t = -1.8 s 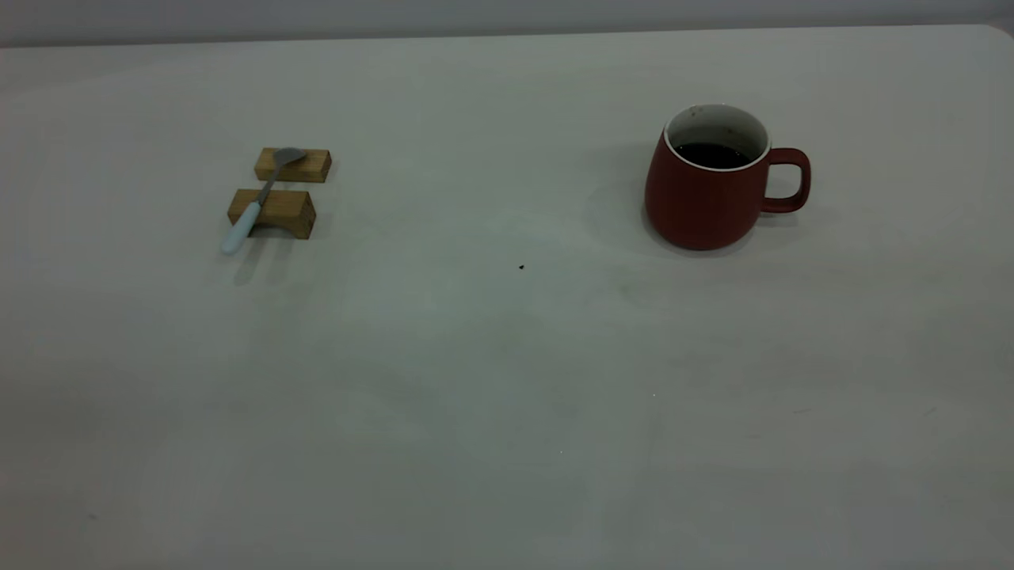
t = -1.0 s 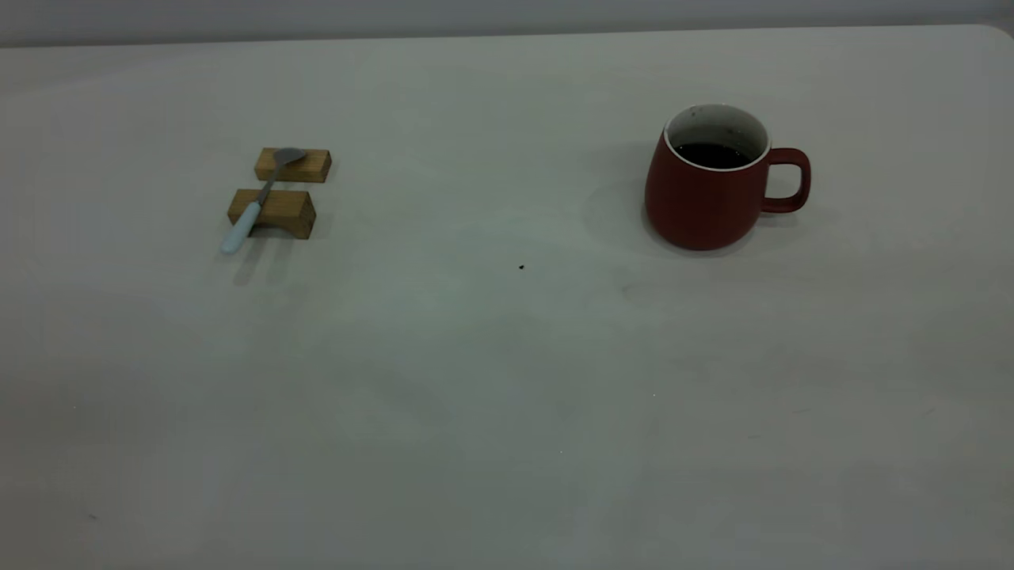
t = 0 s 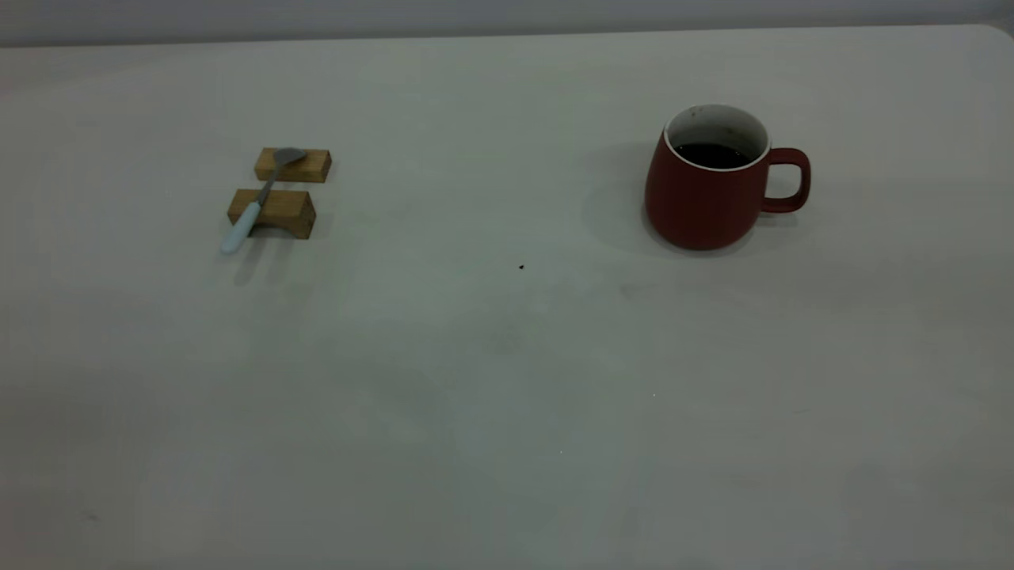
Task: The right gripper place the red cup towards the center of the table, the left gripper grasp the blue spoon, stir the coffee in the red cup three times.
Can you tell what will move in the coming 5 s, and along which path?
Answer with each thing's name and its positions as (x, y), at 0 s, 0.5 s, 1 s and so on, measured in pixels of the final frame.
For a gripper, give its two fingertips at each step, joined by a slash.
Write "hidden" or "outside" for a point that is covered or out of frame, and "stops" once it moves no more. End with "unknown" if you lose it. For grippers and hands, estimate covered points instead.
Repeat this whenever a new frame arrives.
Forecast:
red cup: (718, 176) (718, 176) (718, 176) (718, 176) (718, 176) (716, 176) (650, 190) (572, 204) (514, 211) stops
robot's right gripper: outside outside (937, 115)/(986, 63) (844, 167)/(865, 111) (808, 181)/(820, 124) (771, 185)/(782, 127) (731, 202)/(740, 145) (607, 231)/(617, 170) (541, 211)/(568, 157) outside outside

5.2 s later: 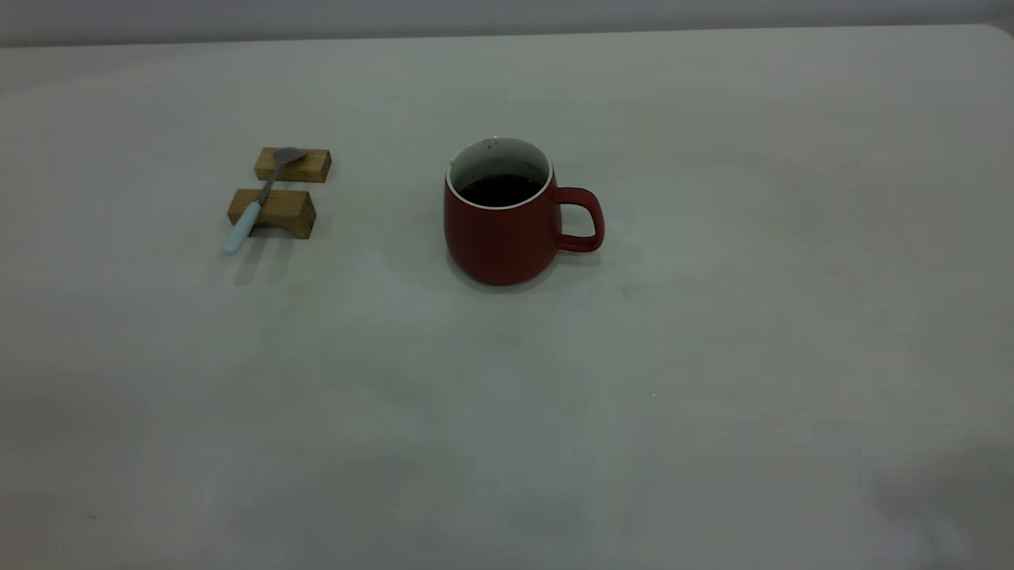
blue spoon: (261, 199) (261, 199) (261, 199) (261, 199) (261, 199) (261, 199) (261, 199) (261, 199) (261, 199) (276, 154) (310, 50)
robot's left gripper: outside outside outside outside outside outside (137, 132)/(221, 128) (176, 210)/(252, 209) (193, 251)/(263, 252) (229, 245)/(247, 245) (303, 78)/(322, 62)

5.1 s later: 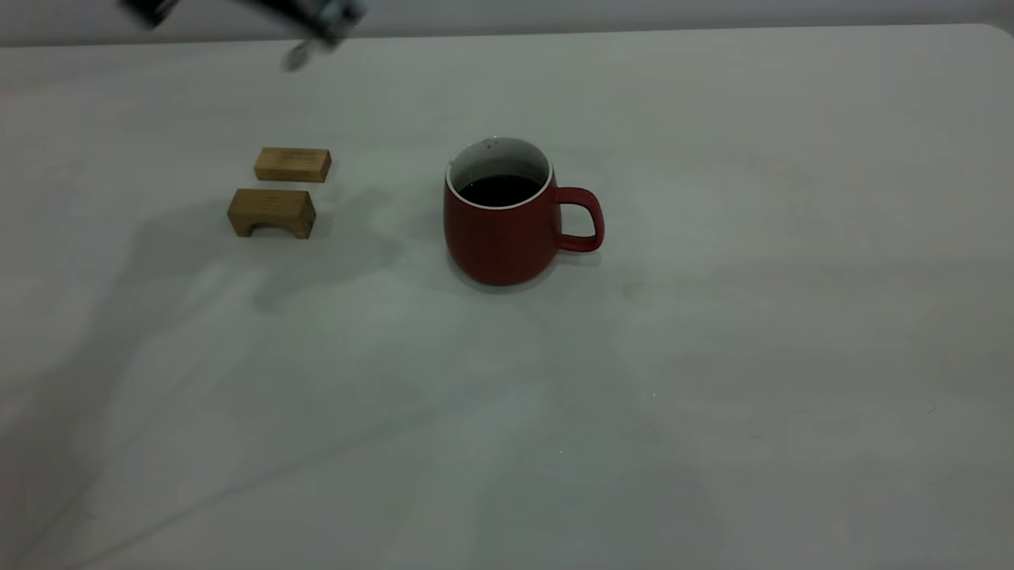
blue spoon: (315, 33) (416, 60) (494, 94) (497, 125) (502, 141) (506, 152) (509, 156) (504, 152) (514, 140) (512, 143) (473, 142)
robot's left gripper: (346, 36)/(361, 17) outside (515, 33)/(517, 19) (509, 88)/(510, 73) (520, 107)/(520, 96) (503, 119)/(504, 105) (529, 103)/(529, 90) (513, 116)/(516, 103) (556, 78)/(558, 63) (511, 125)/(514, 115) (495, 94)/(497, 81)

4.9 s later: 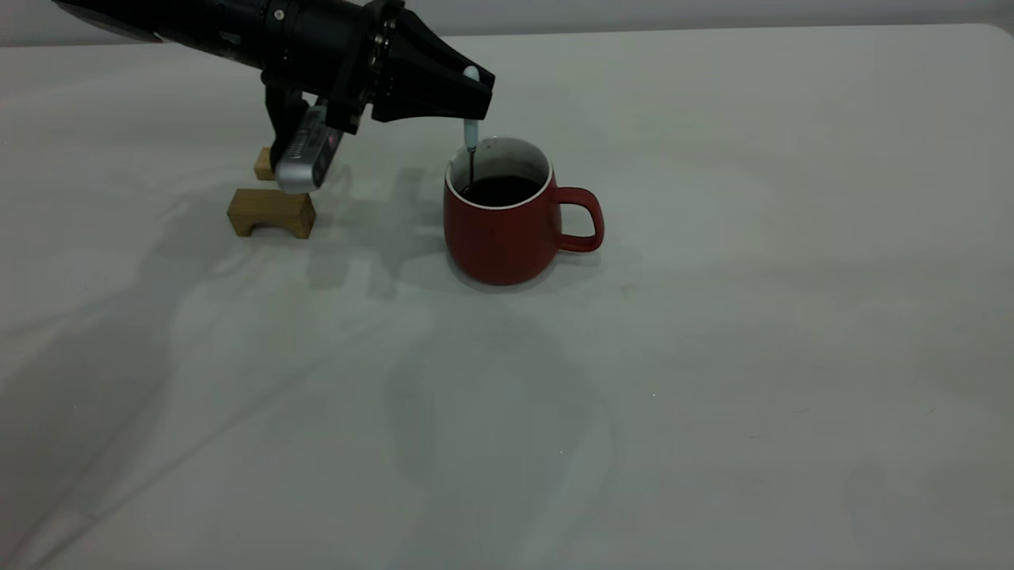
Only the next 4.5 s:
blue spoon: (471, 146) (478, 139) (485, 155) (508, 166) (531, 177) stops
robot's left gripper: (490, 102)/(492, 90) (492, 104)/(498, 82) (459, 79)/(483, 24) outside outside outside outside outside outside outside

